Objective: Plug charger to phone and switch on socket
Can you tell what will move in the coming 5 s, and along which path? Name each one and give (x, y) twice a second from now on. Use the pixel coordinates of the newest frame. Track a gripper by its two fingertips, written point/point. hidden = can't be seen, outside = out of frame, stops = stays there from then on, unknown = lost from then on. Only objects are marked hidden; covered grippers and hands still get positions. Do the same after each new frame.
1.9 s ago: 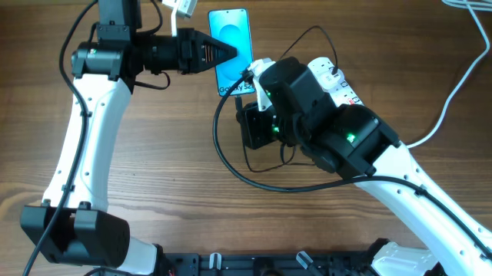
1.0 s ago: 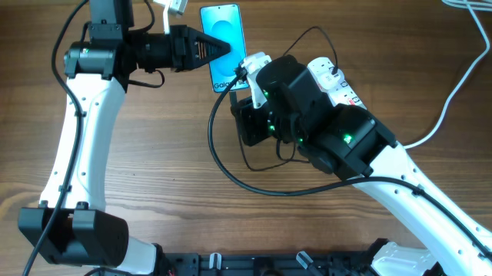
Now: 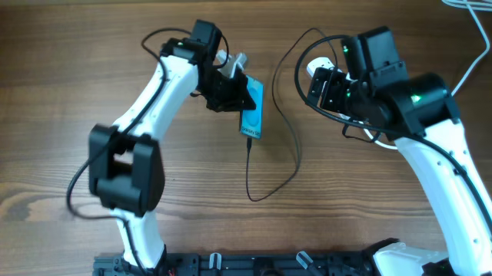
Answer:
blue-screen Galaxy smartphone: (251, 107) (249, 113) (247, 115) (245, 121) stops
robot's left gripper: (253, 108)/(254, 107) (251, 113)/(252, 113) (248, 116)/(250, 115) (233, 124)/(248, 122) (209, 115)/(242, 110) (198, 100)/(236, 96) stops
robot's right gripper: (313, 89)/(356, 100) (307, 89)/(349, 102) (303, 90)/(344, 103) (306, 92)/(348, 104) (323, 75)/(365, 88) (343, 68)/(384, 80) (355, 61)/(397, 71) (356, 78)/(392, 89) (349, 78)/(383, 90) (351, 80)/(384, 93) (347, 85)/(378, 98)

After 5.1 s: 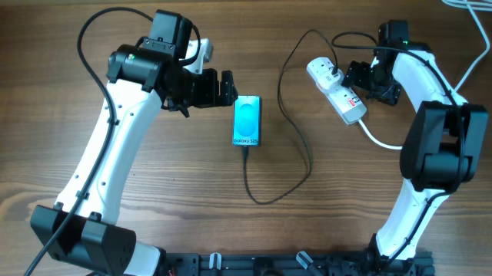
robot's right gripper: (347, 85)/(378, 98) (346, 81)/(377, 95) (346, 81)/(376, 96) (344, 84)/(374, 99) (346, 88)/(378, 104) (347, 126)/(388, 136) (343, 140)/(382, 151) (355, 136)/(400, 130) (340, 143)/(383, 128) (344, 144)/(386, 135) (350, 143)/(392, 138)

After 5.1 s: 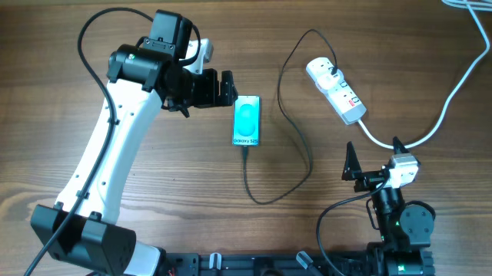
robot's left gripper: (198, 100)/(236, 97) (198, 100)/(236, 97) (198, 100)/(236, 97) (197, 100)/(235, 97) (178, 110)/(219, 108) (172, 143)/(206, 141) (146, 154)/(180, 152) (130, 149)/(166, 144) (120, 149)/(162, 145) stops

